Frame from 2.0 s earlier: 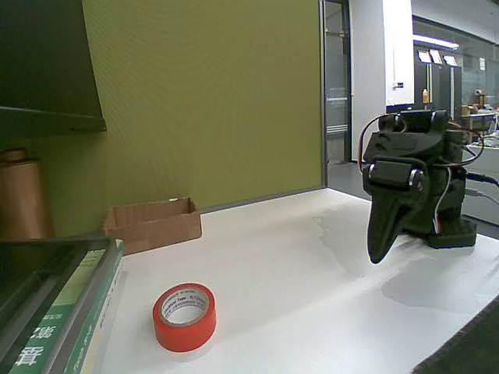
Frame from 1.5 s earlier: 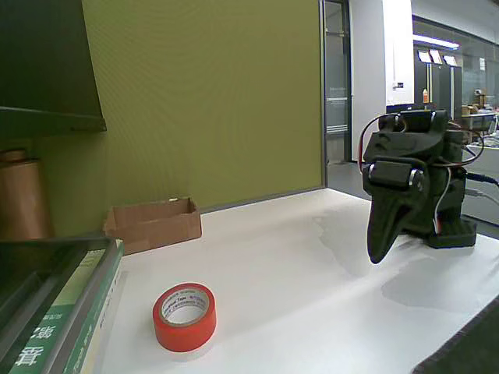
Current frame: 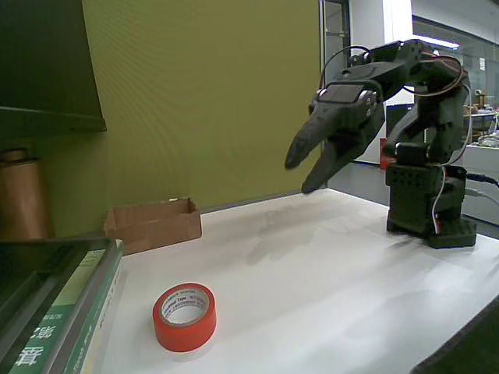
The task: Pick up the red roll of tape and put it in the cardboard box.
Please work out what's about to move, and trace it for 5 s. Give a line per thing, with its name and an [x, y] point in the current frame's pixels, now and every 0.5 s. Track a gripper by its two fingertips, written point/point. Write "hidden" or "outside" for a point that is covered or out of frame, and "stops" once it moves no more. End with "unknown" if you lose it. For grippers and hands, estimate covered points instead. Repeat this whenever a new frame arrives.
red roll of tape: [185, 317] [185, 317] [185, 317] [185, 317] [185, 317] [185, 317] [185, 317] [185, 317] [176, 316] [172, 316] [172, 316]
black robot gripper: [288, 168]/[305, 192] [252, 208]/[283, 218] [222, 245]/[263, 243] [209, 266]/[253, 260] [197, 269]/[245, 263] [195, 276]/[245, 268] [200, 314]/[251, 302] [199, 324]/[244, 311] [157, 319]/[219, 308] [151, 306]/[220, 294] [166, 298]/[228, 287]

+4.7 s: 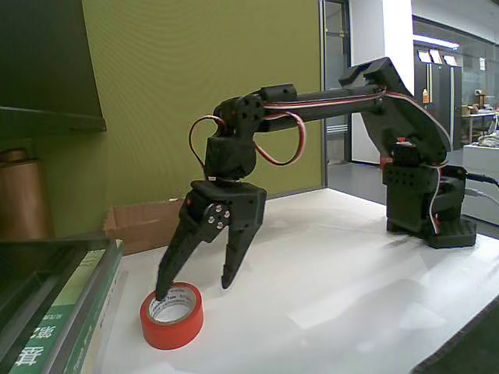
red roll of tape: [172, 316] [172, 316] [172, 316] [172, 315] [188, 310] [212, 302] [224, 292] [204, 253] [171, 193] [152, 157] [149, 177]
black robot gripper: [159, 299]/[225, 288] [170, 298]/[229, 287] [182, 296]/[232, 286] [185, 301]/[235, 289] [202, 302]/[245, 289] [226, 298]/[253, 289] [238, 287]/[251, 284] [217, 249]/[228, 251] [183, 191]/[192, 203] [162, 158]/[167, 171] [159, 178]/[165, 189]

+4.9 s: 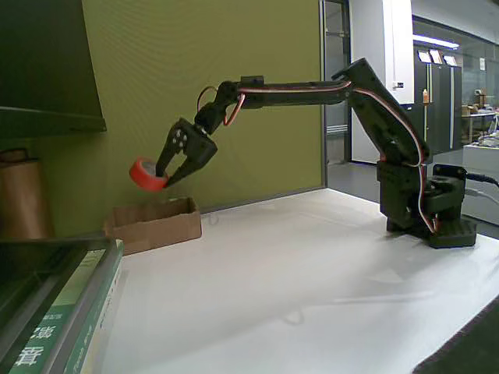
red roll of tape: [149, 175] [151, 192] [155, 197] [155, 198] [156, 199] [159, 207] [153, 223] stops
black robot gripper: [159, 175]/[165, 187] [160, 193]/[168, 201] [164, 199]/[171, 207] [164, 201]/[171, 208] [164, 201]/[171, 209] [168, 206]/[176, 213] [166, 208]/[173, 213] [163, 194]/[168, 197] [160, 159]/[162, 163] [170, 133]/[173, 137] [196, 112]/[199, 117]

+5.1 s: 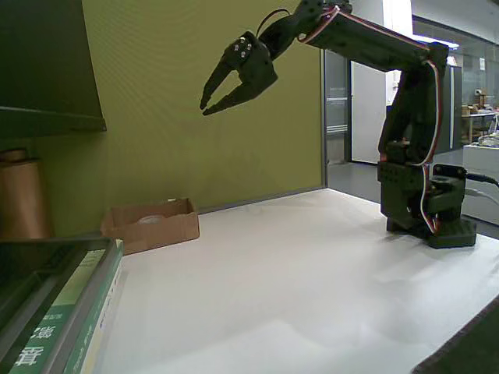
black robot gripper: [201, 108]/[203, 114] [256, 136]/[259, 140] [311, 164]/[314, 165] [338, 197]/[341, 197] [358, 229]/[361, 228] [375, 256]/[378, 255] [379, 264]/[382, 261] [383, 266]/[385, 263] stops

